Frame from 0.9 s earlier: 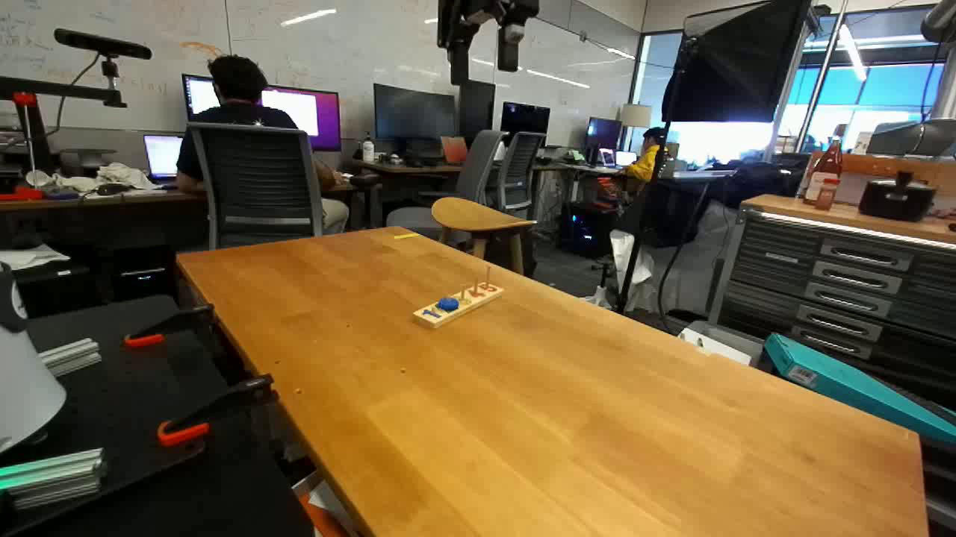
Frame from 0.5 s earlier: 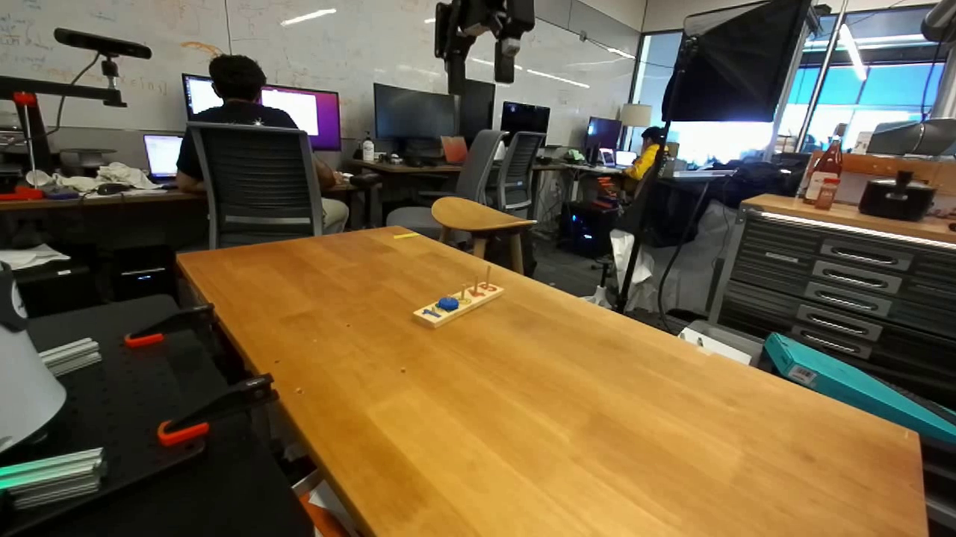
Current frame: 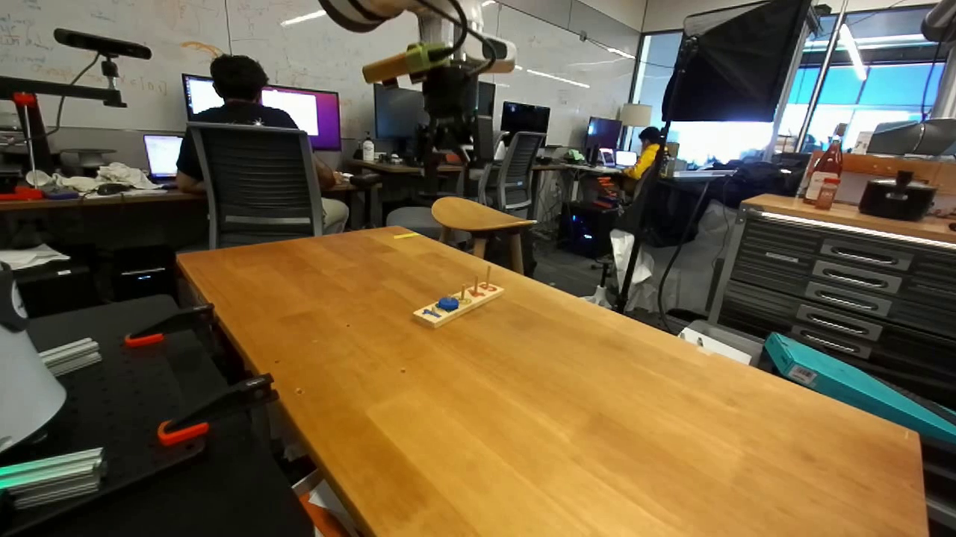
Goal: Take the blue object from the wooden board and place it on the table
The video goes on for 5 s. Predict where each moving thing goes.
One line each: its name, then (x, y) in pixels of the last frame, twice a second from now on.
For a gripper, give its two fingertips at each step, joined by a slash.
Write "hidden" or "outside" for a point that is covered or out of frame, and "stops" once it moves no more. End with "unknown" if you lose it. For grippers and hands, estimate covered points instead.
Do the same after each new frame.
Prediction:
gripper: (469, 199)/(432, 195) (462, 276)/(429, 265) (461, 298)/(429, 286) (461, 306)/(430, 294) (463, 313)/(434, 300) (459, 316)/(436, 306) (463, 311)/(432, 299) (462, 306)/(433, 295) (457, 304)/(443, 298) (454, 296)/(452, 294) (459, 287)/(456, 286)

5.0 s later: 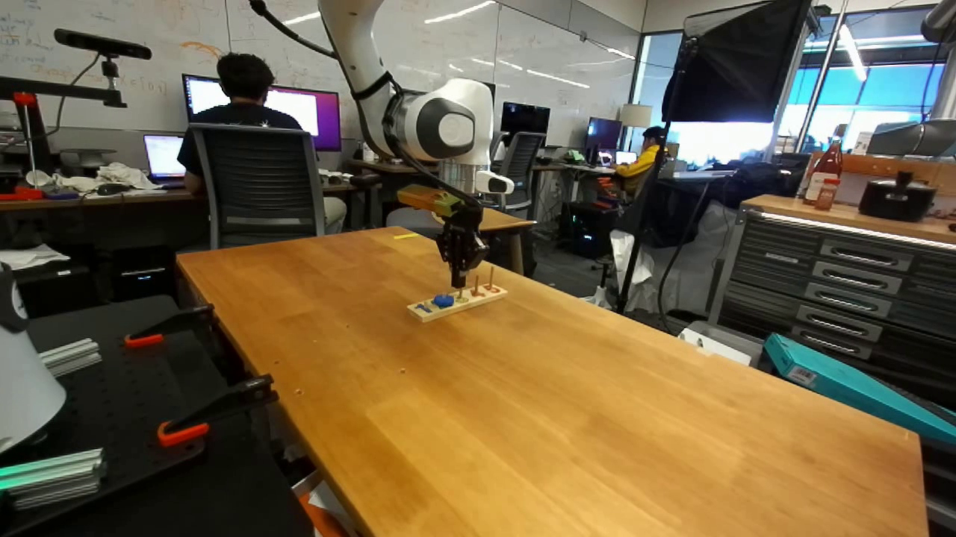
blue ring: (442, 300) (442, 300) (435, 298) (435, 298) (435, 298) (437, 299) (439, 300) (456, 281) (496, 282) (495, 310) (490, 325)
gripper: (459, 287)/(456, 286) (459, 294)/(452, 291) (461, 301)/(438, 289) (456, 303)/(427, 289) (455, 303)/(426, 289) (449, 303)/(430, 294) (446, 304)/(433, 298) (460, 287)/(446, 281) (505, 284)/(491, 278) (504, 318)/(490, 311) (502, 305)/(478, 294)

